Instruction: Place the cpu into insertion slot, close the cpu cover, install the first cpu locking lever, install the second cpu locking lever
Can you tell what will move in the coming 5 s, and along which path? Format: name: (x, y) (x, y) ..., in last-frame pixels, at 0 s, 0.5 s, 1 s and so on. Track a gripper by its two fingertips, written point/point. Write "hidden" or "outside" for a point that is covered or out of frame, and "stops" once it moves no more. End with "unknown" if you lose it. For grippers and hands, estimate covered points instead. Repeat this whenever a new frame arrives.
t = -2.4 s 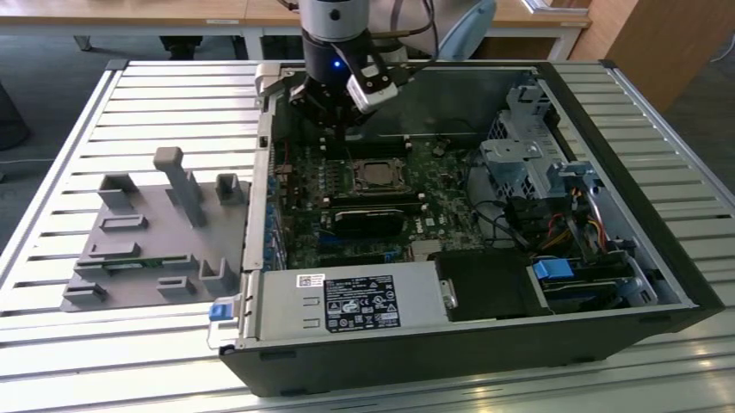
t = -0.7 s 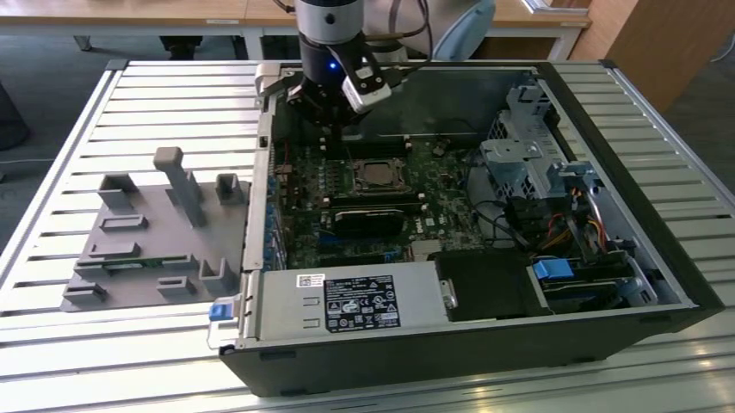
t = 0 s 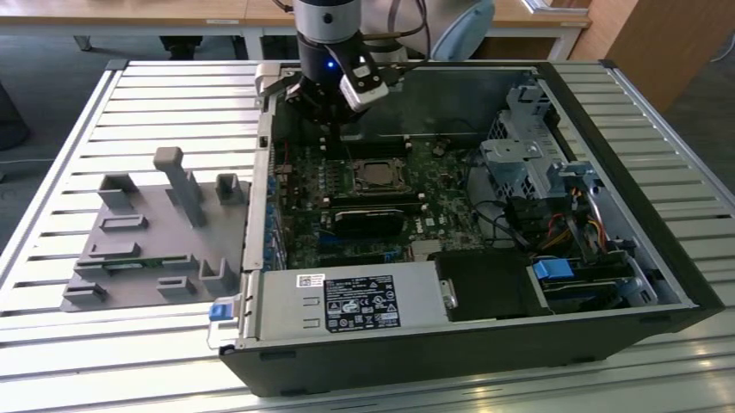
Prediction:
metal cpu locking lever: (348, 148) (348, 148) (348, 148) (349, 148) (350, 147) (364, 149) (372, 150) stops
gripper: (337, 164)/(337, 164) (337, 163)/(336, 163) (336, 162)/(336, 162) (338, 161)/(338, 162) (345, 161)/(344, 161) (354, 160)/(354, 160) (365, 160)/(364, 160) stops

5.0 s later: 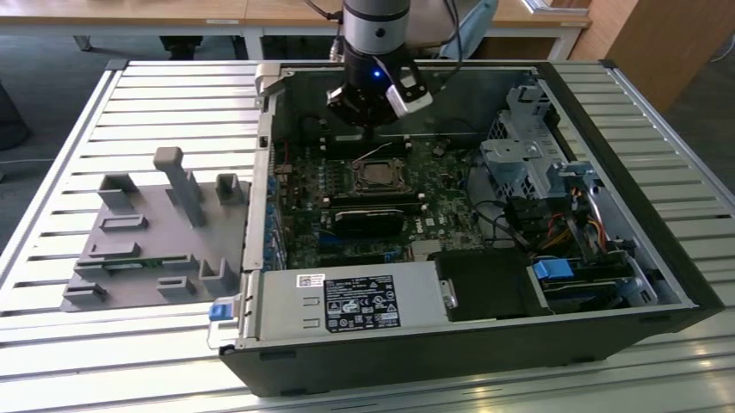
gripper: (370, 160)/(370, 160) (372, 162)/(372, 162) (376, 163)/(375, 163) (377, 164)/(377, 164) (378, 164)/(378, 164) (379, 164)/(378, 165) stops

